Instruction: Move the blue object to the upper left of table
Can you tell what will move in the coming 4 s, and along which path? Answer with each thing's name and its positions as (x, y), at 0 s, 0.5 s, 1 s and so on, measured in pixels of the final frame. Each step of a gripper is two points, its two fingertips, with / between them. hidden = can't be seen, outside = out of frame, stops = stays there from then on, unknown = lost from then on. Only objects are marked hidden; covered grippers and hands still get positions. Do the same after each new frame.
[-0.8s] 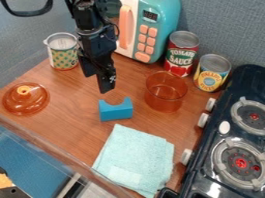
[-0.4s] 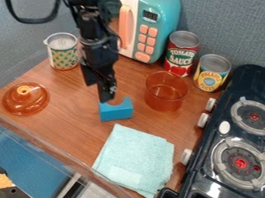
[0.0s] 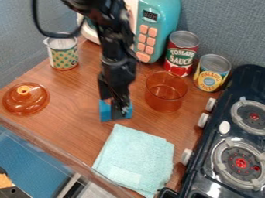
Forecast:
blue arch block: (116, 110) (114, 110) (113, 111) (106, 107) (101, 82) (100, 72) (102, 66) (108, 68) (114, 70)
black robot gripper: (117, 119)/(105, 99) (116, 119)/(106, 103) (115, 120)/(108, 106) (110, 117)/(104, 107) (107, 89)/(96, 82) (108, 76)/(96, 72) (112, 68)/(97, 68) (121, 71)/(102, 72) (129, 73)/(107, 76)

